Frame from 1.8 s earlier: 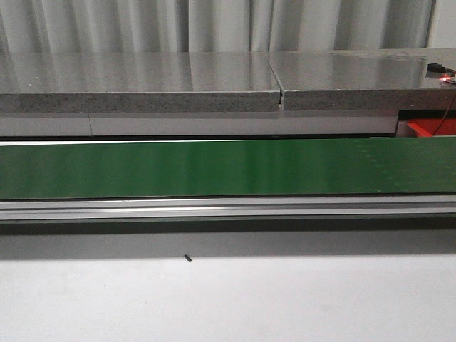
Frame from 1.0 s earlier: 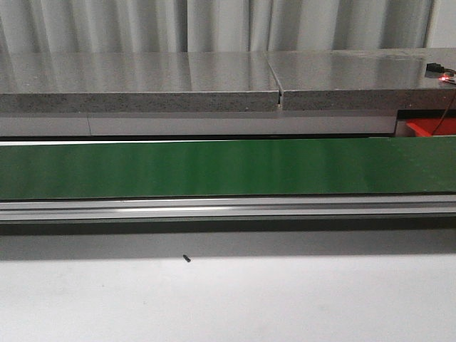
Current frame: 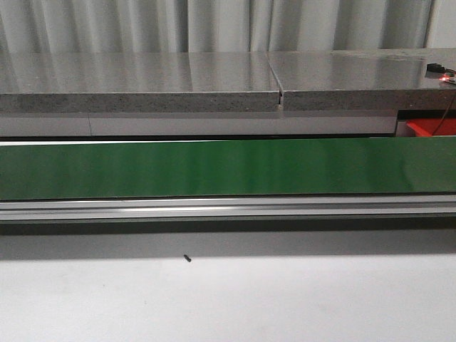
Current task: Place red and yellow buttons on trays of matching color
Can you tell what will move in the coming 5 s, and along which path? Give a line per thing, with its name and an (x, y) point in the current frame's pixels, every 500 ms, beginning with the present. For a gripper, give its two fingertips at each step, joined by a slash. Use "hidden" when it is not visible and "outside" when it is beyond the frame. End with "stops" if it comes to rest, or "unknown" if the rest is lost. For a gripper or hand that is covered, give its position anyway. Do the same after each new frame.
red mushroom push button: hidden hidden hidden hidden (9, 147) (26, 146) (51, 146) (76, 146) (100, 145) (124, 144) (149, 144)

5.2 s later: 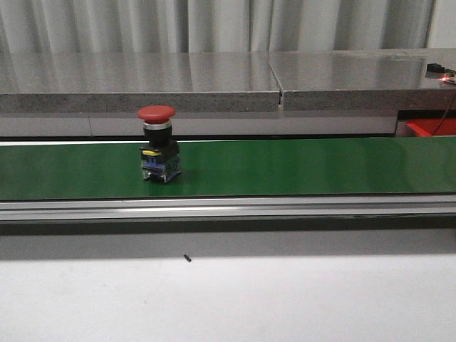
red mushroom push button: (159, 144) (184, 143) (209, 143) (233, 143) (259, 143) (285, 142) (313, 141) (338, 141) (363, 140) (388, 139) (415, 113)
red mushroom push button: hidden hidden hidden (14, 146) (37, 146) (62, 145) (89, 145) (113, 144) (138, 143) (162, 143) (186, 143)
robot's right gripper: outside outside outside outside outside outside outside outside (389, 65)/(449, 73) (358, 116)/(412, 120) (375, 113)/(405, 115)

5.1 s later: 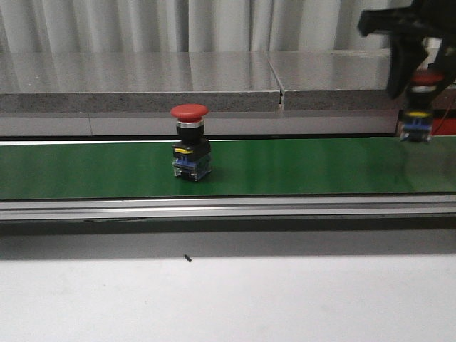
red mushroom push button: (191, 143) (216, 142) (240, 141) (263, 141) (288, 141) (314, 140) (339, 140) (366, 139) (391, 133) (407, 111) hidden
robot's right gripper: (393, 94)/(422, 97) outside outside outside outside outside (416, 45)/outside (386, 70)/(434, 74) (367, 118)/(397, 119) (409, 76)/(435, 79) outside

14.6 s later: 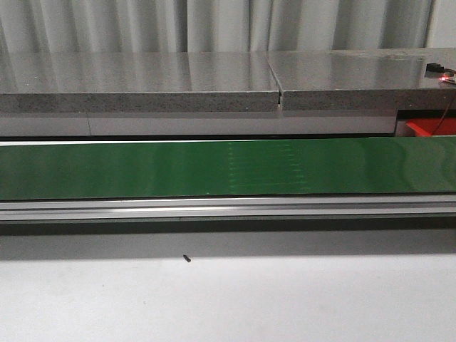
red mushroom push button: hidden hidden hidden hidden hidden hidden (4, 147) (26, 147) (48, 146) (70, 145) (95, 145)

